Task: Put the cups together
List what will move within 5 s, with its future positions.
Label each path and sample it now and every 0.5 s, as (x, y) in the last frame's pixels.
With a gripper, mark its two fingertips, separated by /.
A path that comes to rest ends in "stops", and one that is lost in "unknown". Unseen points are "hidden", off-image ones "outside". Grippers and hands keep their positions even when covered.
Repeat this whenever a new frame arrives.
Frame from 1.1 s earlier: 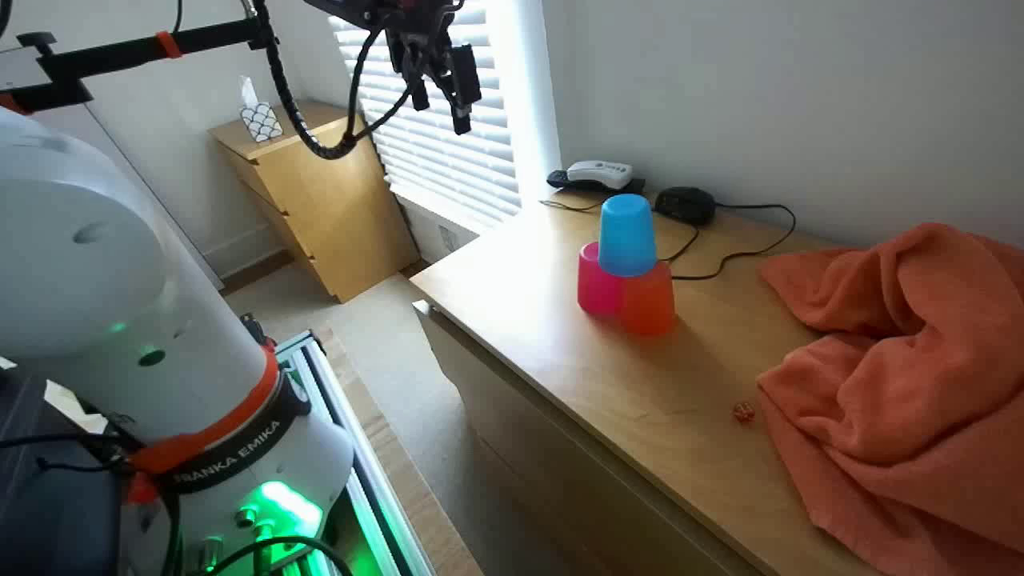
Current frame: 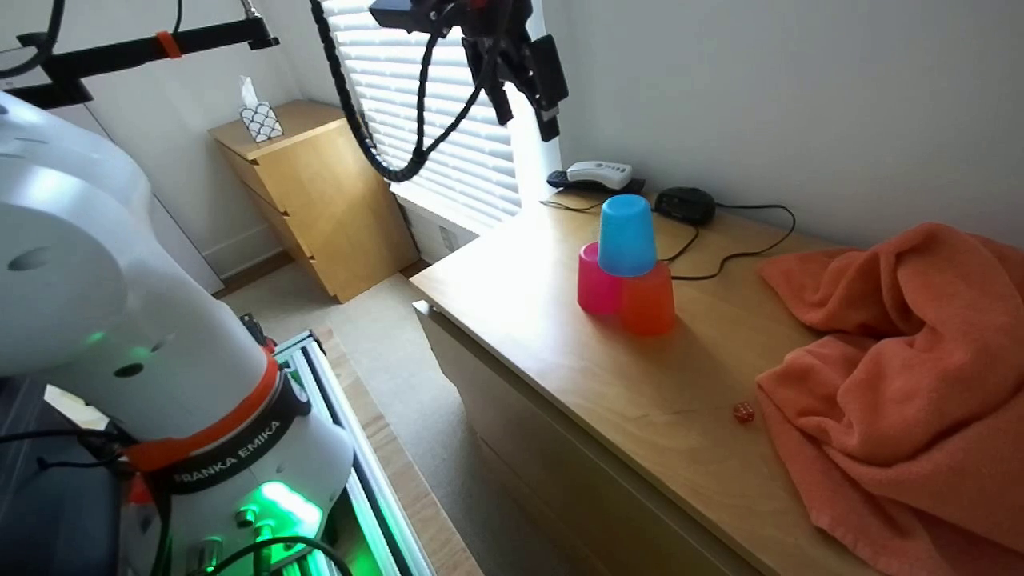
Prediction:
blue plastic cup: (627, 235) (627, 235) (627, 235) (627, 235) (627, 235) (627, 235) (634, 217) (611, 203) (600, 223) (598, 249) (598, 270)
gripper: (552, 138)/(510, 124) (616, 164)/(572, 146) (644, 208)/(593, 184) (637, 223)/(586, 199) (638, 222)/(586, 201) (641, 227)/(597, 209) (644, 211)/(607, 198) (622, 192)/(585, 181) (609, 214)/(573, 202) (611, 239)/(575, 227) (609, 264)/(574, 250)

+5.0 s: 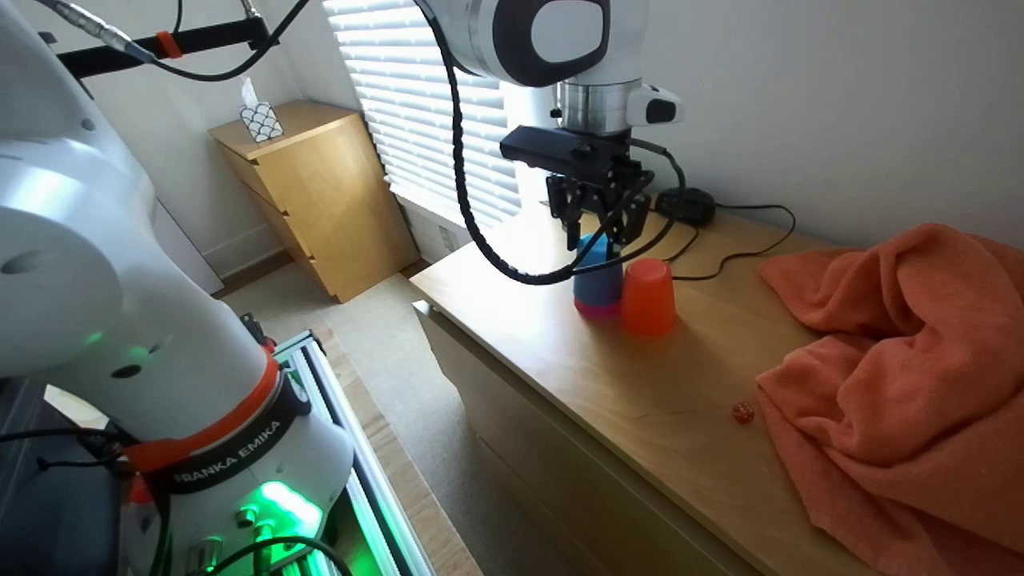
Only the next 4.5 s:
blue plastic cup: (598, 270) (598, 266) (598, 229) (619, 193) (638, 203) (644, 230) (646, 254) (648, 265) (649, 270) (651, 276)
pink plastic cup: (598, 280) (599, 276) (600, 238) (620, 203) (638, 215) (644, 242) (646, 266) (647, 276) (648, 281) (649, 285)
gripper: (609, 264)/(574, 250) (610, 262)/(576, 248) (610, 223)/(574, 211) (630, 174)/(589, 161) (655, 200)/(614, 182) (659, 223)/(620, 204) (661, 247)/(623, 228) (661, 273)/(625, 253) (677, 264)/(622, 237) (701, 174)/(636, 156)

